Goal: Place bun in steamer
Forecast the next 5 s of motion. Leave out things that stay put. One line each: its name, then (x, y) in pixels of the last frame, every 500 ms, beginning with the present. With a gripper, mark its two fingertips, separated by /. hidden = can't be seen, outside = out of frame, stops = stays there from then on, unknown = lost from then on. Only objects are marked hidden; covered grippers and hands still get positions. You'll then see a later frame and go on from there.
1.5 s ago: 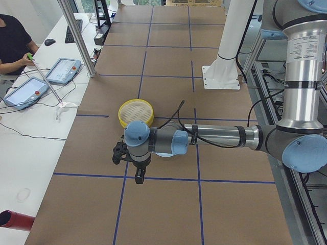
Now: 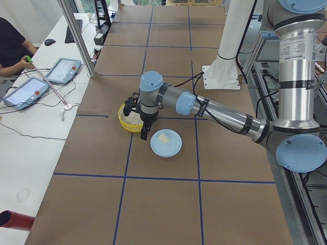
pale cream bun: (163, 138) (163, 138) (163, 138) (163, 138) (163, 138) (163, 138) (163, 138) (162, 135) (157, 131) (151, 122) (142, 109)
robot's left gripper: (150, 134)/(154, 121) (159, 133)/(161, 121) (159, 140)/(161, 128) (162, 143)/(164, 130) (163, 144)/(165, 132) (163, 144)/(165, 134) (164, 141)/(165, 137) (164, 140)/(164, 137) (162, 135)/(162, 133) (145, 117)/(146, 114) (137, 102)/(138, 100)

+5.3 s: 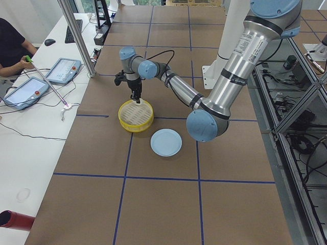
pale cream bun: (137, 102) (137, 106) (137, 111) (137, 113) (137, 113) hidden hidden hidden (137, 113) stops
robot's left gripper: (138, 105)/(139, 103) (137, 112)/(138, 110) (138, 116)/(139, 113) (136, 116)/(140, 107) (133, 110)/(138, 100) (121, 123)/(129, 112) (126, 159)/(134, 143) (143, 185)/(148, 167) (146, 189)/(151, 170) stops

